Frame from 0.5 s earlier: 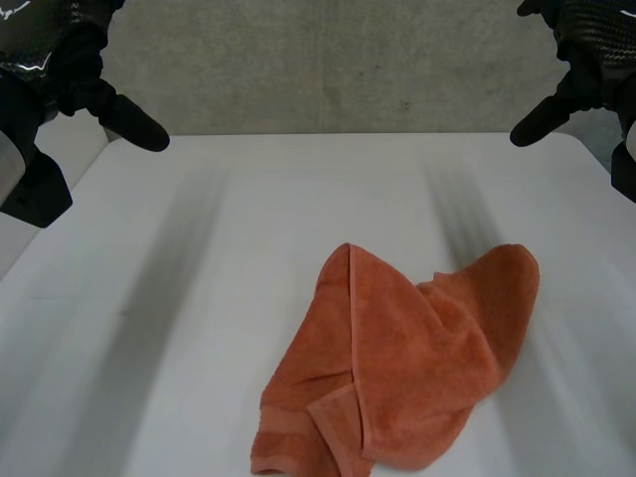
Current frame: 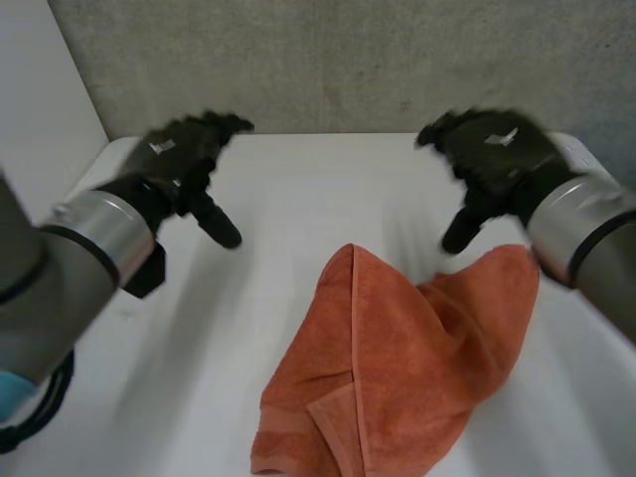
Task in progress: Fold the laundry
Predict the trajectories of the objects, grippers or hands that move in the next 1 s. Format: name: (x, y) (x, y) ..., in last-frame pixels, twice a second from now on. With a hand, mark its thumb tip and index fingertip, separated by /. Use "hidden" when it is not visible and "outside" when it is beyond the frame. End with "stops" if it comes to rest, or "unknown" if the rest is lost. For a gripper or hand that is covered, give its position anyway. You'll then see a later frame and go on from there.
left robot hand: (236, 242)/(249, 126) (248, 338)/(247, 245) (258, 348)/(259, 252)
right robot hand: (448, 247)/(418, 143) (371, 426)/(342, 325) (402, 351)/(384, 299)

